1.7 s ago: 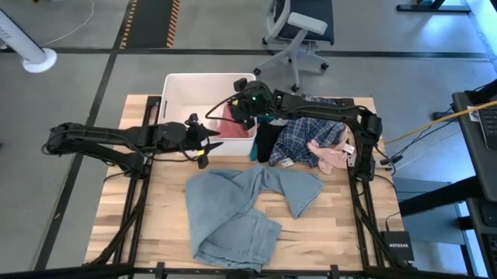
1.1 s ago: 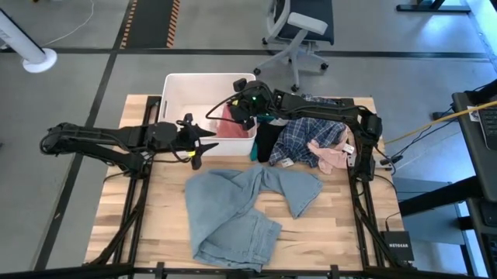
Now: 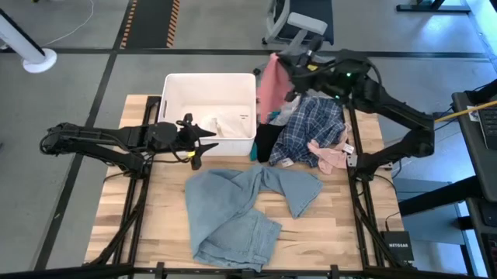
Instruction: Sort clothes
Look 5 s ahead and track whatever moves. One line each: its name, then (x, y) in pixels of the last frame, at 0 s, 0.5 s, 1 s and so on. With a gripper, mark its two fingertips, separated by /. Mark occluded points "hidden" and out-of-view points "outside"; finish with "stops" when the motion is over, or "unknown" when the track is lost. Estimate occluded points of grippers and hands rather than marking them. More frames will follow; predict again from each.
coral pink cloth: (273, 88) (268, 98) (262, 109) (260, 118) (277, 124) (294, 130) (299, 143) (304, 157) (311, 169) (311, 167) (318, 181)
blue plaid garment: (308, 132) (308, 132) (308, 132) (308, 132) (308, 133) (308, 133) (312, 144) (315, 154) (321, 174) (322, 171) (323, 175)
light pink garment: (330, 153) (330, 153) (330, 153) (330, 154) (330, 154) (330, 154) (333, 163) (336, 171) (340, 186) (340, 186) (343, 192)
black cloth: (269, 142) (269, 142) (269, 142) (269, 142) (268, 142) (268, 143) (268, 147) (268, 151) (275, 161) (275, 161) (277, 167)
pale pinkish-white cloth: hidden hidden hidden (291, 104) (290, 104) (289, 104) (294, 111) (300, 118) (309, 133) hidden hidden
gray cloth: (285, 115) (285, 115) (285, 115) (285, 115) hidden hidden hidden hidden (292, 149) (292, 149) hidden
teal sock: (268, 118) (269, 117) (270, 116) (270, 115) (269, 115) (269, 114) (271, 120) (273, 126) (280, 141) (280, 141) (279, 146)
robot's right gripper: (275, 57)/(275, 56) (246, 63)/(247, 62) (265, 87)/(265, 85) (300, 130)/(300, 129) (305, 144)/(305, 138) (290, 108)/(291, 98) (293, 113)/(295, 105) (304, 151)/(305, 142) (316, 151)/(317, 142) (298, 128)/(299, 119) (306, 174)/(304, 166)

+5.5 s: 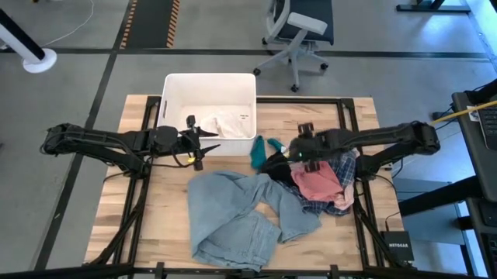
pale pinkish-white cloth: hidden hidden hidden (307, 149) (305, 149) (304, 150) (302, 150) (300, 143) (297, 101) (287, 96) (262, 91)
gray cloth: (297, 161) (298, 160) (299, 159) (300, 158) (298, 158) (297, 157) (296, 157) (294, 152) (289, 118) (279, 123) (278, 122)
teal sock: (279, 147) (281, 148) (282, 148) (284, 149) (283, 147) (281, 146) (280, 145) (277, 142) (273, 128) (269, 134) (269, 134)
robot's right gripper: (300, 150)/(299, 140) (316, 153)/(315, 144) (316, 151)/(315, 142) (313, 136)/(313, 127) (313, 153)/(311, 145) (312, 149)/(311, 141) (307, 142)/(306, 141) (304, 124)/(304, 123) (303, 94)/(303, 94) (302, 71)/(302, 71) (283, 52)/(283, 51)

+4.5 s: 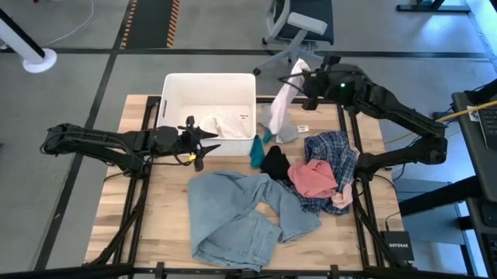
pale pinkish-white cloth: (287, 96) (262, 91) (237, 87) (234, 105) (235, 112) (235, 115) stops
robot's right gripper: (302, 71)/(302, 71) (283, 52)/(283, 51) (253, 50)/(253, 49) (234, 85)/(234, 83) (240, 93)/(241, 82) (270, 109)/(269, 98) (288, 134)/(287, 124) (296, 141)/(293, 132) (298, 142)/(296, 134) (294, 138)/(293, 129) (291, 129)/(290, 125)

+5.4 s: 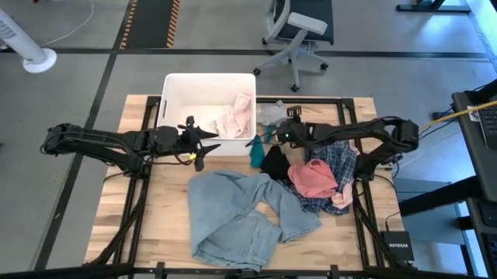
gray cloth: (276, 119) (271, 95) (233, 92) (237, 114) (237, 124) stops
robot's left gripper: (218, 136)/(221, 144) (218, 136)/(220, 144) (218, 136)/(220, 144) (218, 136)/(221, 144) (219, 134)/(221, 143) (227, 145)/(228, 154) (246, 150)/(246, 159) (276, 171)/(275, 181) (293, 178)/(291, 186) (301, 173)/(299, 184) (301, 179)/(298, 190)
robot's right gripper: (289, 120)/(288, 118) (275, 81)/(276, 80) (242, 74)/(242, 72) (242, 89)/(243, 81) (252, 103)/(252, 93) (282, 158)/(278, 149) (300, 178)/(303, 170) (305, 169)/(311, 160) (308, 150)/(315, 142) (308, 133)/(316, 125) (306, 135)/(314, 127)

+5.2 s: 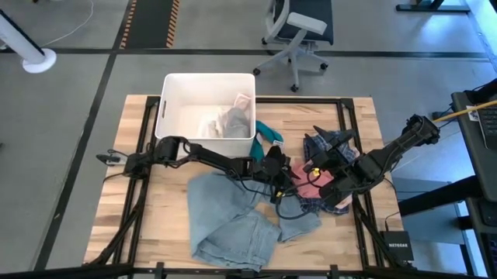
coral pink cloth: (312, 178) (312, 178) (311, 179) (286, 168) (261, 144) (237, 120) (212, 96) (207, 104) (203, 119) stops
robot's left gripper: (301, 180)/(298, 192) (301, 182)/(300, 188) (301, 181)/(301, 181) (285, 153)/(285, 154) (247, 88)/(247, 88) (201, 76)/(201, 76) (200, 80)/(200, 80) (196, 79)/(197, 80) (193, 77)/(200, 84) (212, 105)/(216, 115) (231, 133)/(232, 144)

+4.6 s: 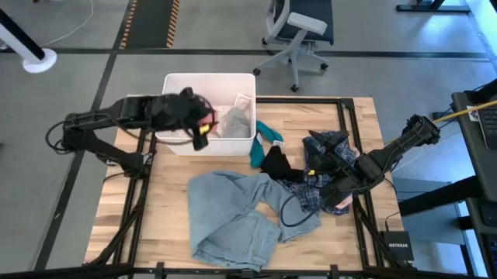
teal sock: (269, 133) (269, 133) (269, 133) (269, 133) (269, 133) (269, 133) (269, 132) (266, 131) (263, 126) (259, 112) (256, 98)
robot's left gripper: (215, 112)/(218, 122) (234, 133)/(236, 144) (235, 142)/(237, 152) (234, 146)/(235, 156) (231, 145)/(232, 156) (230, 147)/(231, 157) stops
robot's right gripper: (304, 140)/(309, 132) (303, 140)/(309, 131) (300, 142)/(304, 132) (284, 130)/(285, 119) (272, 125)/(273, 116) (274, 136)/(274, 128) (270, 136)/(271, 128) (267, 139)/(268, 133) (274, 129)/(274, 128) (279, 109)/(279, 108) (261, 95)/(262, 94)

